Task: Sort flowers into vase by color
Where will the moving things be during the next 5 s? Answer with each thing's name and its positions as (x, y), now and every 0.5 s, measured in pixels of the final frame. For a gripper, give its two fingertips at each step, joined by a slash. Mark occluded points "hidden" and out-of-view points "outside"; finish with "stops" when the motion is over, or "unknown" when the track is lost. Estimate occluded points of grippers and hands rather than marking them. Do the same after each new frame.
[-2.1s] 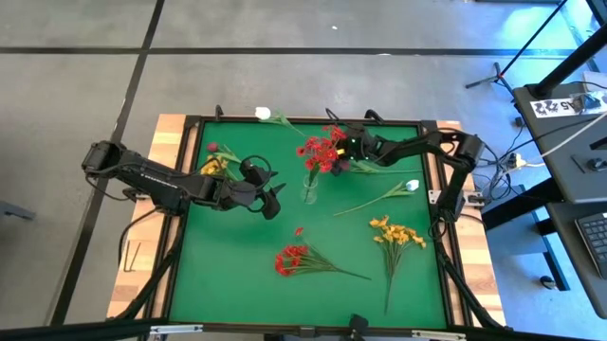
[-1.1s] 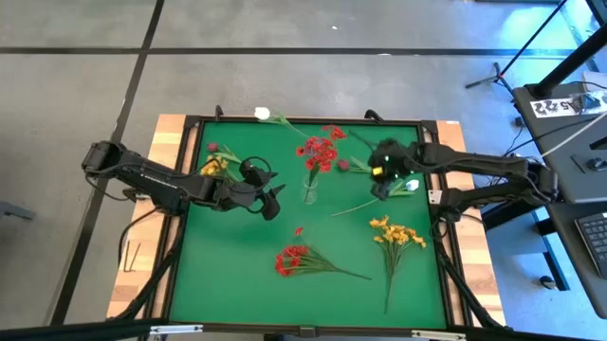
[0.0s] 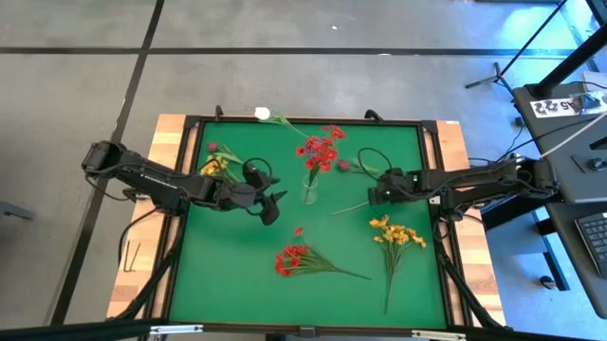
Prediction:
white tulip: (386, 195) (382, 188) (380, 184) (379, 169) (378, 143) (369, 114) (353, 90) (337, 91) (329, 98) (327, 101) (325, 102)
robot's left gripper: (281, 182)/(286, 193) (282, 194)/(285, 206) (278, 204)/(281, 216) (276, 211)/(278, 224) (275, 207)/(277, 220) (273, 213)/(272, 227) (268, 192)/(268, 207) (273, 169)/(274, 183) (272, 161)/(275, 172) (272, 158)/(274, 168) (271, 157)/(274, 167)
robot's right gripper: (374, 197)/(386, 197) (371, 187)/(383, 190) (376, 184)/(382, 187) (375, 188)/(375, 188) (377, 149)/(377, 149) (365, 116)/(365, 116) (352, 91)/(352, 91) (332, 94)/(332, 94) (327, 103)/(327, 103) stops

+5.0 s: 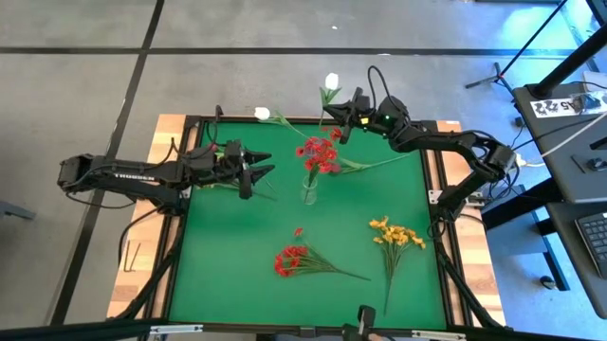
white tulip: (325, 102) (325, 103) (321, 114) (324, 107) (328, 102) (333, 104) (337, 108) (343, 114) stops
robot's left gripper: (271, 157)/(274, 167) (271, 157)/(274, 167) (271, 157)/(274, 167) (271, 158)/(274, 167) (271, 158)/(274, 168) (271, 158)/(274, 168) (270, 160)/(273, 170) (270, 160)/(273, 170) (269, 164)/(272, 174) (270, 175)/(273, 185) (271, 182)/(273, 193)
robot's right gripper: (324, 106)/(324, 106) (324, 107)/(324, 107) (321, 117)/(321, 117) (322, 123)/(324, 115) (344, 119)/(349, 107) (361, 140)/(364, 129) (374, 195)/(379, 186) (397, 228)/(405, 221) (399, 243)/(410, 237) (391, 271)/(403, 268) (383, 279)/(394, 276)

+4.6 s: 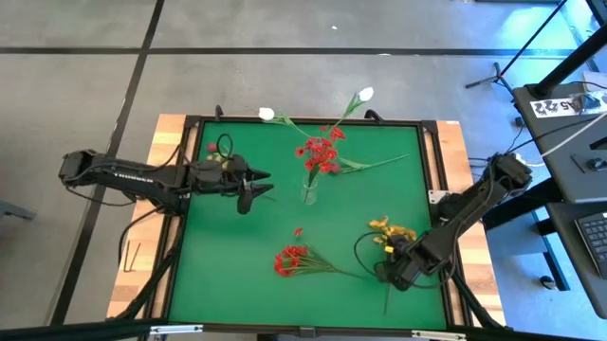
white tulip: (344, 116) (344, 116) (344, 116) (344, 116) (344, 116) (344, 116) (345, 117) (345, 119) (345, 122) (344, 125) (343, 128)
yellow flower bunch: (393, 247) (385, 239) (382, 220) (403, 161) (398, 132) (347, 132) (338, 117) (329, 103) (319, 105) stops
robot's left gripper: (270, 177)/(273, 187) (271, 183)/(272, 194) (271, 183)/(273, 194) (271, 180)/(273, 190) (271, 176)/(274, 186) (271, 174)/(274, 184) (269, 164)/(273, 174) (268, 158)/(273, 168) stops
robot's right gripper: (388, 275)/(400, 272) (385, 278)/(394, 275) (377, 246)/(378, 246) (392, 166)/(392, 166) (387, 146)/(388, 146) (338, 139)/(339, 139) (348, 92)/(348, 91) (325, 106)/(326, 105) (317, 118)/(318, 117) (317, 112)/(317, 112) (318, 120)/(318, 120)

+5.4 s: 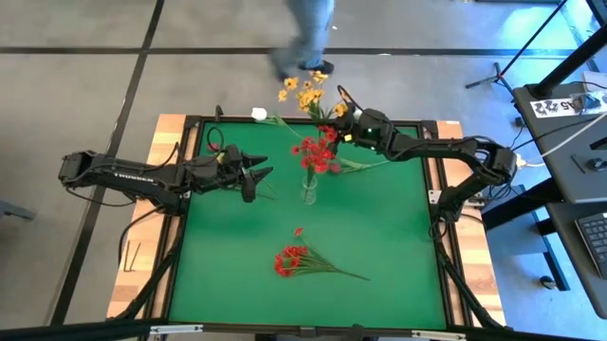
white tulip: (341, 130) (341, 131) (341, 131) (341, 131) (342, 132) (344, 132) (346, 131) (350, 130) (352, 133) (352, 134) (356, 131)
yellow flower bunch: (314, 108) (308, 110) (308, 108) (307, 109) (308, 111) (309, 113) (310, 114) (312, 114) (313, 116) (323, 118) (317, 119)
white tulip: (283, 125) (278, 124) (278, 124) (275, 125) (277, 121) (280, 117) (283, 114) (287, 113) (288, 112) (287, 105) (293, 103)

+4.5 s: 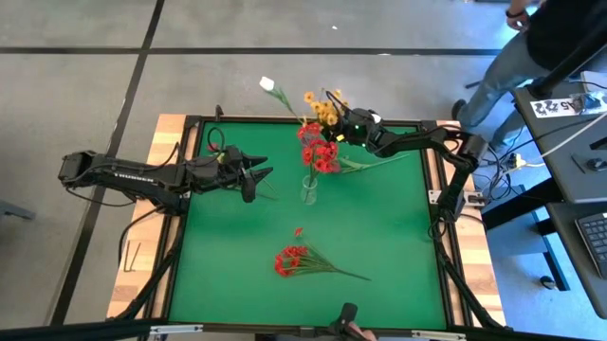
white tulip: (352, 134) (356, 131) (360, 132) (368, 128) (379, 124) (388, 125) (381, 138) (378, 159) (377, 168) (374, 170) (369, 170)
yellow flower bunch: (323, 118) (317, 119) (304, 123) stops
white tulip: (287, 105) (293, 103) (295, 105) (301, 103) stops
robot's right gripper: (314, 128)/(315, 126) (317, 127)/(320, 120) (318, 134)/(323, 122) (326, 132)/(333, 117) (338, 125)/(346, 109) (344, 121)/(351, 104) (342, 140)/(344, 127) (345, 168)/(348, 159) (346, 172)/(346, 169) (345, 174)/(346, 169) (350, 176)/(342, 166)

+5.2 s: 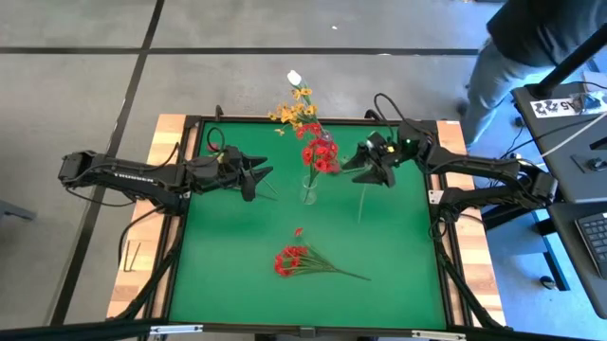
white tulip: (367, 170) (374, 165) (381, 159) (383, 156) (368, 166) (353, 175) (349, 178) (348, 178) stops
robot's left gripper: (267, 160)/(272, 169) (269, 166)/(273, 175) (295, 179)/(298, 190) (318, 176)/(321, 190) (331, 187)/(333, 201) (333, 193)/(335, 206) (334, 199)/(333, 212) (336, 199)/(336, 212) (337, 203)/(337, 213) (336, 209)/(336, 210) (333, 212)/(333, 212)
robot's right gripper: (353, 179)/(343, 168) (376, 187)/(361, 174) (405, 178)/(386, 159) (385, 189)/(365, 169) (364, 208)/(342, 189) (359, 216)/(337, 197) (357, 217)/(335, 198) (355, 216)/(335, 196) (351, 217)/(331, 198) (351, 218)/(331, 198) (353, 212)/(334, 190)

